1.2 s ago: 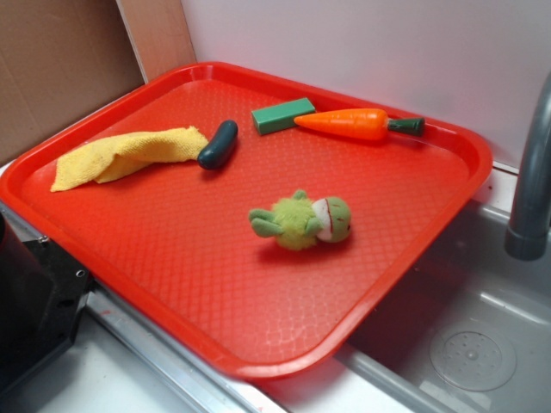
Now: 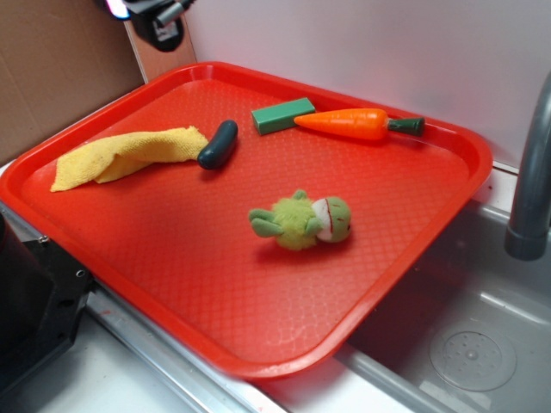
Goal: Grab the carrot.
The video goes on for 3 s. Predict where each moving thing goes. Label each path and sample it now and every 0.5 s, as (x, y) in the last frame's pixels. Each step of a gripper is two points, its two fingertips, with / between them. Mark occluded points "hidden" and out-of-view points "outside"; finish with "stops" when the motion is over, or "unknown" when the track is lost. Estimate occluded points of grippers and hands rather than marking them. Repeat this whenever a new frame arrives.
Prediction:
orange toy carrot: (356, 124) (356, 124) (357, 124) (357, 128) (357, 133) (357, 137) (356, 140)
robot's right gripper: (146, 25)/(179, 50) (266, 73)/(266, 112) (330, 109)/(318, 147) (353, 130)/(334, 160) (357, 139)/(344, 162) (355, 149)/(346, 171) (316, 122)/(315, 145)

